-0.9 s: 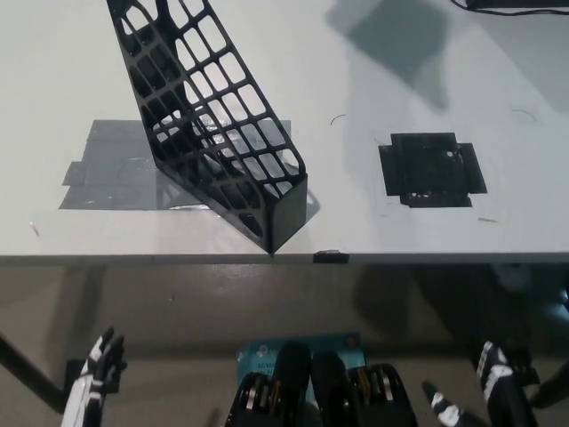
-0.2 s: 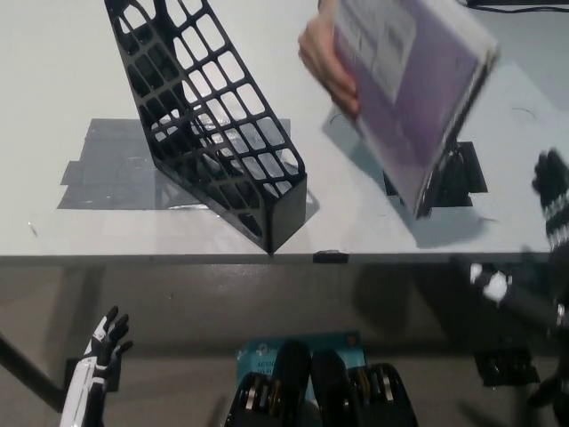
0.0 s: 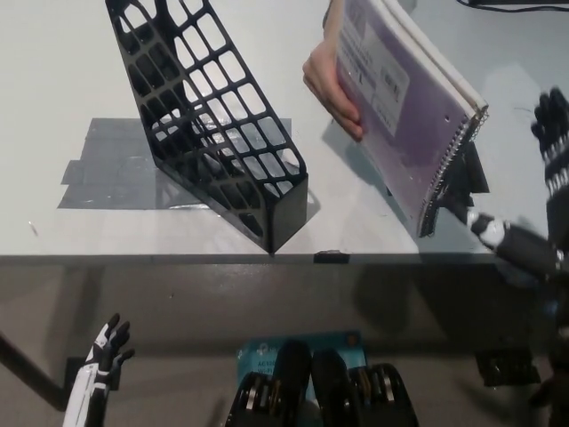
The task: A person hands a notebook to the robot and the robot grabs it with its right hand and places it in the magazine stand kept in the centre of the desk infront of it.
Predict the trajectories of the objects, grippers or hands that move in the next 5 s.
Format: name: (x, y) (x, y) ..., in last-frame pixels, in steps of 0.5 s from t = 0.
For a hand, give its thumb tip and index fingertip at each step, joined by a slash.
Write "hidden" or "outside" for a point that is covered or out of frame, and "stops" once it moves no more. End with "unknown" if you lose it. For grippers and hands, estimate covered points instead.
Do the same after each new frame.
purple spiral notebook: (405, 103) (421, 98) (417, 109) (407, 110) (405, 109) (389, 110) (387, 94) (407, 23) (391, 9) (364, 9) (335, 19)
left robot hand: (133, 352)/(118, 314) (136, 354)/(121, 316) (138, 349)/(123, 311) (138, 347)/(123, 308) (140, 343)/(123, 305) (139, 342)/(122, 303) (139, 337)/(122, 299) (137, 334)/(120, 295) stops
right robot hand: (440, 197)/(555, 88) (404, 189)/(493, 93) (376, 171)/(458, 55) (363, 153)/(440, 39) (363, 149)/(430, 49) (364, 128)/(418, 78) (380, 101)/(440, 58) (444, 5)/(493, 0) (432, 2)/(484, 0) (395, 0)/(451, 0) (352, 0)/(411, 0)
human hand: (380, 80)/(361, 135) (391, 80)/(374, 130) (392, 87)/(380, 139) (380, 87)/(366, 139) (375, 82)/(359, 134) (364, 69)/(348, 136) outside outside outside outside outside

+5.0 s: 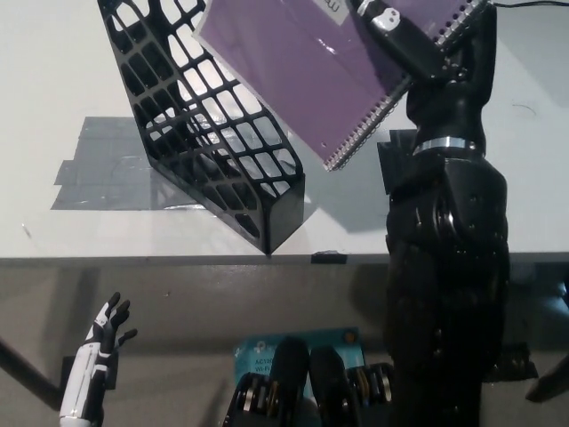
purple spiral notebook: (335, 19) (317, 30) (300, 40) (260, 44) (234, 30) (217, 52) (188, 113) stops
left robot hand: (137, 331)/(119, 293) (137, 331)/(119, 293) (137, 330)/(120, 292) (137, 326)/(122, 289) (140, 324)/(124, 287) (142, 321)/(127, 285) (142, 316)/(127, 279) (144, 314)/(129, 277) (144, 316)/(130, 279) (142, 342)/(127, 304) (139, 356)/(124, 318)
right robot hand: (352, 0)/(411, 0) (322, 0)/(382, 0) (295, 3)/(354, 0) (253, 8)/(315, 0) (226, 0)/(289, 0) (202, 15)/(267, 0) (158, 47)/(242, 0) (284, 18)/(380, 0) (410, 52)/(523, 0) (420, 302)/(500, 201) (395, 390)/(454, 304)

